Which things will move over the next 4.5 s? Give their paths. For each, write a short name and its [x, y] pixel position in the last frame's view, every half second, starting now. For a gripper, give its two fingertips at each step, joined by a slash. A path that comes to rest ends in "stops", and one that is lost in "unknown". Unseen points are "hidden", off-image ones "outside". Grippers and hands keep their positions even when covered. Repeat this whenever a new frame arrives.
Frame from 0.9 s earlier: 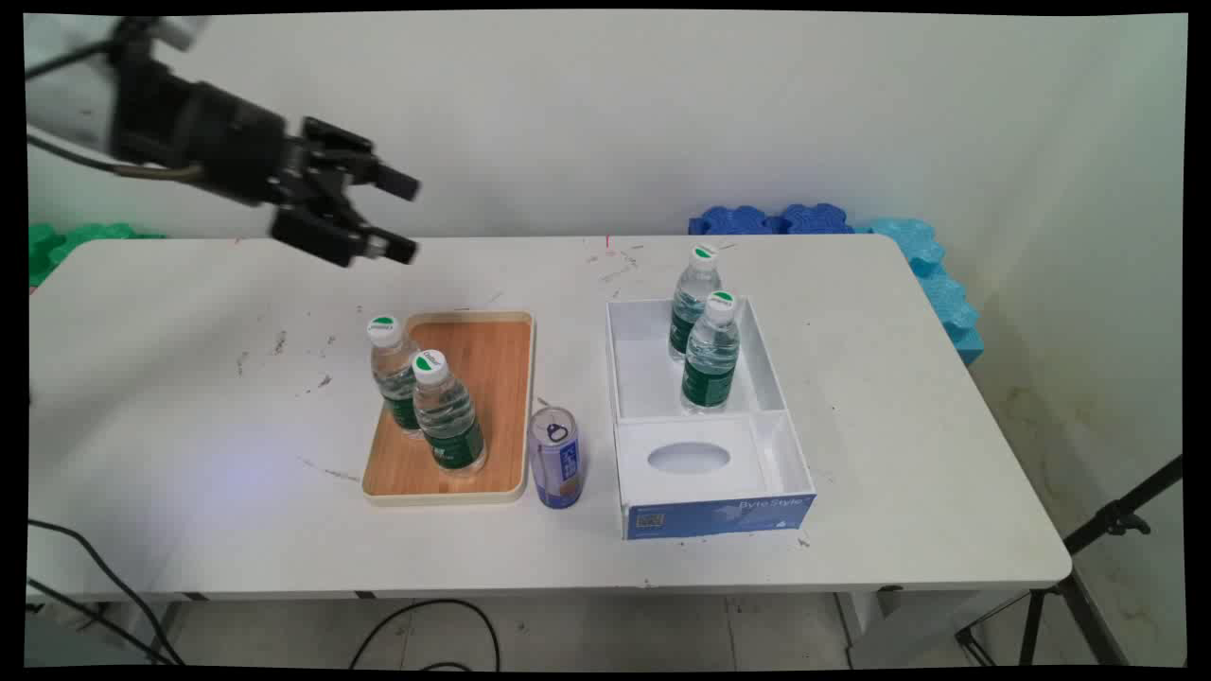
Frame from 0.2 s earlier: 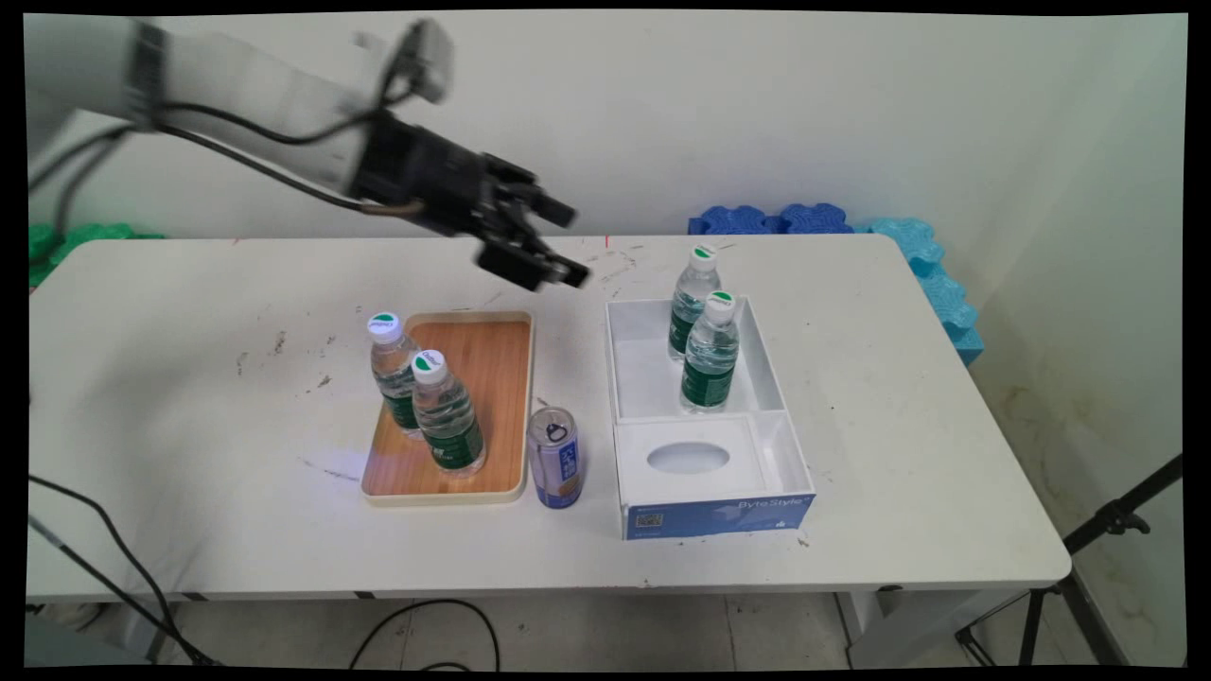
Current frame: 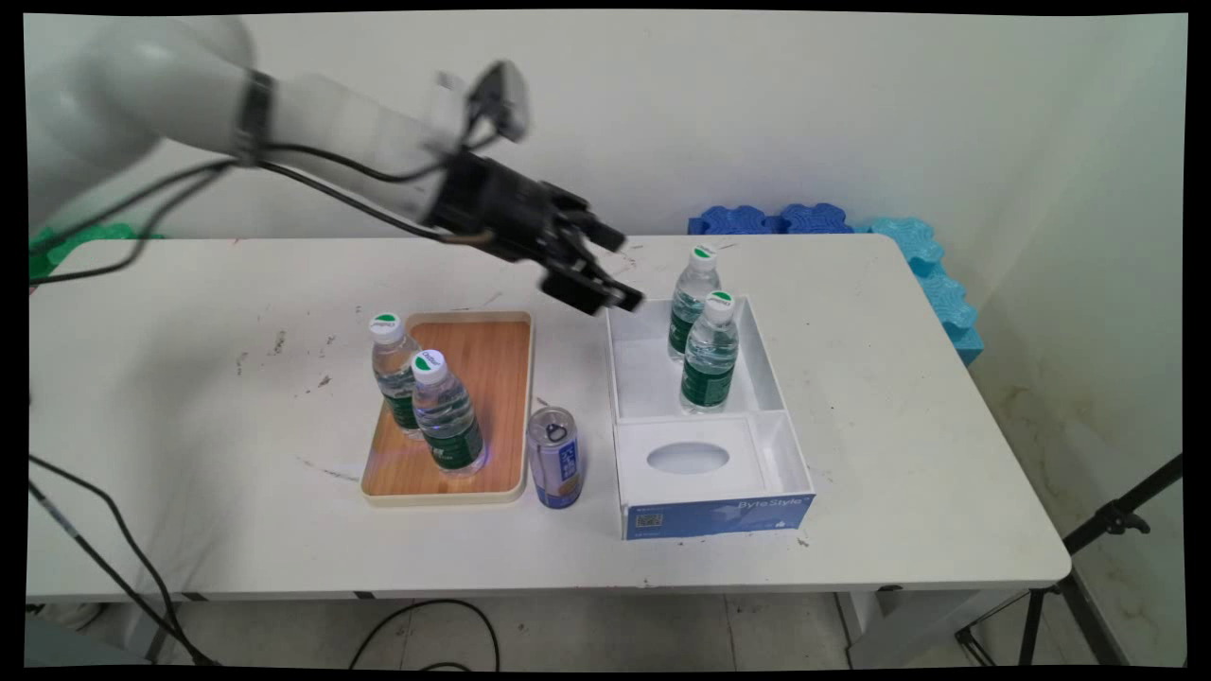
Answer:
water bottle with green label: [711, 354] [711, 354] [711, 352] [713, 347] [715, 342] [643, 297] [572, 253] [506, 247] [484, 270] [486, 294]
black robot gripper: [640, 301]/[621, 242] [701, 338]/[683, 281] [717, 358]/[702, 303] [727, 355]/[714, 310] [736, 352]/[727, 318] [661, 308]/[655, 272] [586, 264]/[583, 226] [517, 260]/[515, 222] [494, 280]/[492, 244] [494, 303]/[490, 267]

